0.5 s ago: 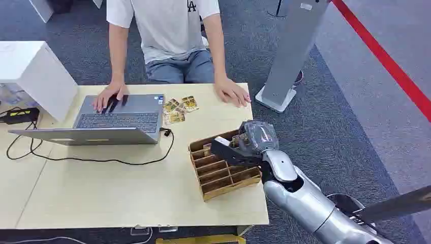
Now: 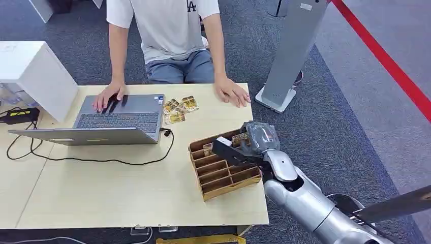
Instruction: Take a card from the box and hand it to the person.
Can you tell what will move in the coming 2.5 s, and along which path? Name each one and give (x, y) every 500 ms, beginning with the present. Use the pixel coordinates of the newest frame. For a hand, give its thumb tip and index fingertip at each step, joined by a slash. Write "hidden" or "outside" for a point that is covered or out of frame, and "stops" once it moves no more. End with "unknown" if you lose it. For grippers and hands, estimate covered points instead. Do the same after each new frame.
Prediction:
yellow picture card: (241, 139) (242, 137) (242, 137) (236, 123) (230, 117) (220, 117)
human hand on the right: (226, 102)/(239, 107) (226, 101)/(238, 107) (226, 102)/(232, 111) (230, 113)/(236, 117) (228, 113)/(228, 121) (222, 113)/(226, 118)
robot hand: (242, 143)/(242, 135) (244, 141)/(245, 134) (244, 140)/(245, 133) (240, 125)/(241, 119) (238, 120)/(238, 115) (234, 126)/(234, 103)

